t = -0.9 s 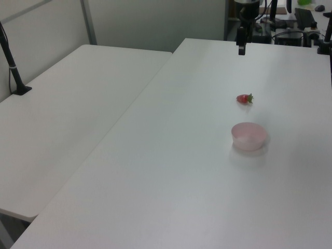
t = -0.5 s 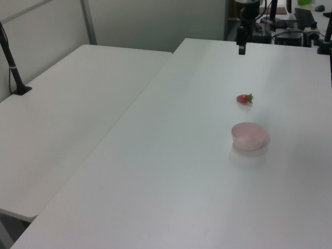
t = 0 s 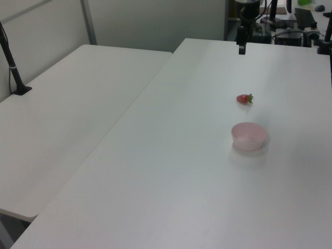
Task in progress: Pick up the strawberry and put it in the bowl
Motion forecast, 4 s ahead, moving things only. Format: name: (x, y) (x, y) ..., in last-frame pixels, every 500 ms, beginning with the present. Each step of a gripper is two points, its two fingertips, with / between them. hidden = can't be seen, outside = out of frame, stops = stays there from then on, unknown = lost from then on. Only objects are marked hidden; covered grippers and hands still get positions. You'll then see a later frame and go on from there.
red strawberry: (245, 99) (245, 99) (245, 99) (245, 99) (245, 98) (247, 82) (248, 73) (247, 103) (246, 135)
gripper: (249, 43)/(242, 54) (252, 48)/(245, 59) (250, 78)/(242, 89) (249, 92)/(239, 102) (246, 99)/(242, 103) (247, 88)/(243, 92) (245, 75)/(242, 80) (245, 106)/(245, 112) (245, 121)/(245, 133)

